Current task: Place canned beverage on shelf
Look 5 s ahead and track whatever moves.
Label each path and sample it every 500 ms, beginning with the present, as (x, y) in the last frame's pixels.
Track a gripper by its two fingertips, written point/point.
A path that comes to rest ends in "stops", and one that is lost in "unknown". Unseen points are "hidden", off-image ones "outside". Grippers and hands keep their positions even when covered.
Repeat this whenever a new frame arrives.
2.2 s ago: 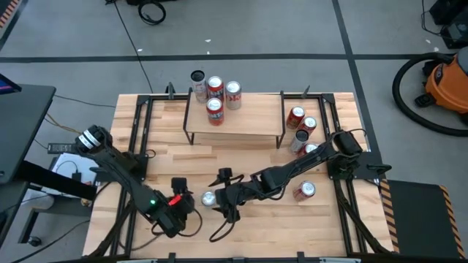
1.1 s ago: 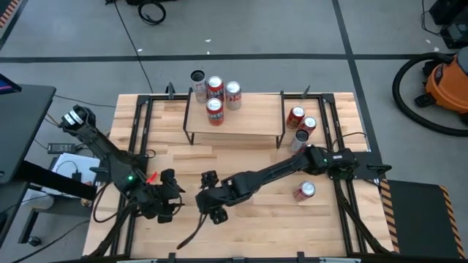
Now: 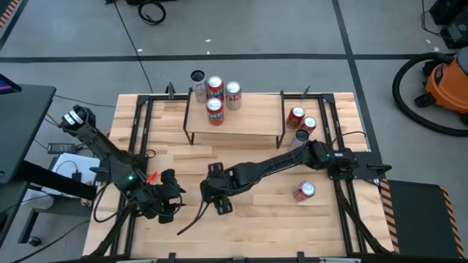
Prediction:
robot's right gripper: (212, 199)/(209, 183) (220, 177)/(217, 159) (225, 140)/(224, 123) (230, 124)/(230, 109) (231, 119)/(231, 104) (230, 117)/(230, 102) (230, 115)/(231, 100) (230, 116)/(231, 100) (230, 118)/(230, 101) (229, 118)/(230, 101) (227, 113)/(228, 94)

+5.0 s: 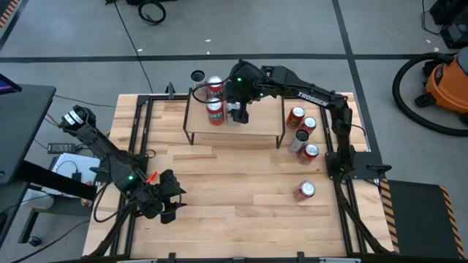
red soda can: (304, 191) (304, 191) (304, 191) (304, 191) (304, 191) (304, 191) (304, 191) (304, 191) (301, 192) (297, 194) (286, 191)
robot's right gripper: (227, 113)/(228, 94) (243, 123)/(245, 102) (254, 132)/(258, 112) (274, 142)/(281, 124) (289, 171)/(297, 154) (296, 188)/(306, 172) (307, 189)/(316, 174) (311, 195)/(320, 180) (315, 206)/(322, 190) (300, 205)/(306, 190) (285, 201)/(290, 186)

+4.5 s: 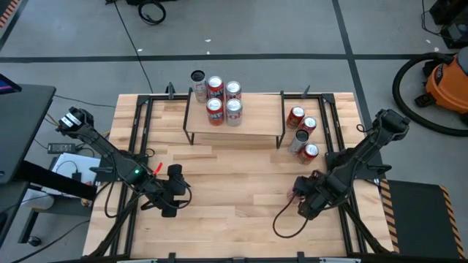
red soda can: (297, 194) (286, 191) (273, 188) (259, 183) (244, 178) stops
robot's left gripper: (190, 187)/(189, 201) (190, 187)/(189, 201) (190, 187)/(189, 201) (190, 187)/(189, 201) (190, 188)/(189, 201) (195, 182)/(196, 196) (211, 163)/(216, 175) (225, 158)/(231, 169) (230, 164)/(234, 175) (228, 168)/(231, 180) (230, 159)/(235, 169)
robot's right gripper: (300, 205)/(306, 190) (285, 201)/(290, 186) (267, 193)/(272, 177) (246, 186)/(250, 170) (240, 189)/(242, 171) (251, 190)/(253, 171) (251, 189)/(256, 171) (246, 189)/(252, 171) (247, 188)/(252, 170) (253, 181)/(257, 164) (246, 188)/(251, 171)

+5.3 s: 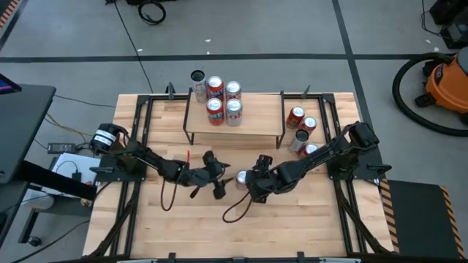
robot's left gripper: (230, 166)/(234, 178) (225, 168)/(229, 179) (229, 162)/(234, 173) (225, 173)/(229, 185) (222, 182)/(224, 194) (223, 160)/(228, 171) (228, 168)/(231, 179) (223, 158)/(228, 169) (228, 160)/(233, 172) (223, 174)/(226, 186) (214, 179)/(216, 192)
robot's right gripper: (249, 184)/(253, 167) (253, 184)/(257, 168) (246, 186)/(250, 169) (252, 180)/(256, 163) (256, 194)/(260, 177) (247, 185)/(251, 168) (247, 180)/(250, 163) (247, 182)/(251, 165) (247, 179)/(250, 161) (250, 181)/(252, 163) (242, 182)/(242, 162)

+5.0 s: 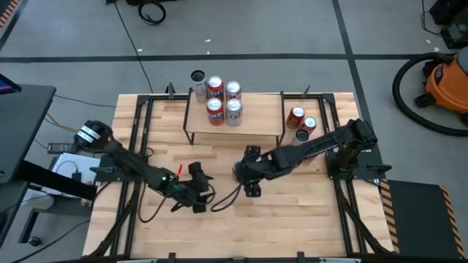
red soda can: (239, 172) hidden hidden hidden hidden (255, 109) (254, 98) stops
robot's left gripper: (214, 179)/(216, 192) (214, 177)/(216, 190) (212, 177)/(215, 190) (212, 178)/(215, 191) (217, 176)/(220, 189) (215, 176)/(217, 189) (214, 165)/(216, 178) (216, 161)/(218, 174) stops
robot's right gripper: (242, 182)/(242, 162) (233, 178)/(233, 159) (236, 182)/(236, 165) (244, 174)/(244, 159) (246, 150)/(247, 134) (253, 115)/(255, 100) (253, 102)/(254, 88) (251, 101)/(253, 87) (249, 102)/(250, 88) (249, 103)/(251, 86) (256, 96)/(259, 76)

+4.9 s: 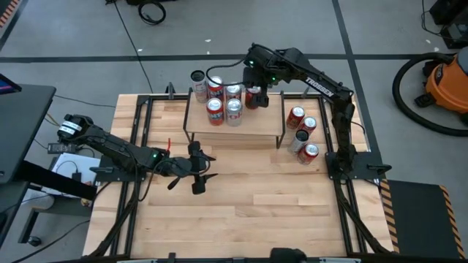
robot's left gripper: (216, 160)/(218, 174) (216, 159)/(218, 173) (217, 159)/(219, 173) (216, 161)/(217, 175) (216, 174)/(216, 188) (214, 177)/(214, 191) (216, 169)/(216, 184) (217, 170)/(217, 185) (217, 169)/(217, 184) (216, 168)/(216, 183) (216, 172)/(216, 187)
robot's right gripper: (252, 97)/(254, 78) (261, 97)/(269, 77) (261, 102)/(269, 85) (274, 120)/(286, 103) (281, 155)/(292, 139) (286, 171)/(298, 155) (290, 181)/(302, 164) (298, 176)/(311, 161) (306, 155)/(320, 143) (305, 156)/(317, 143) (304, 161)/(314, 150)

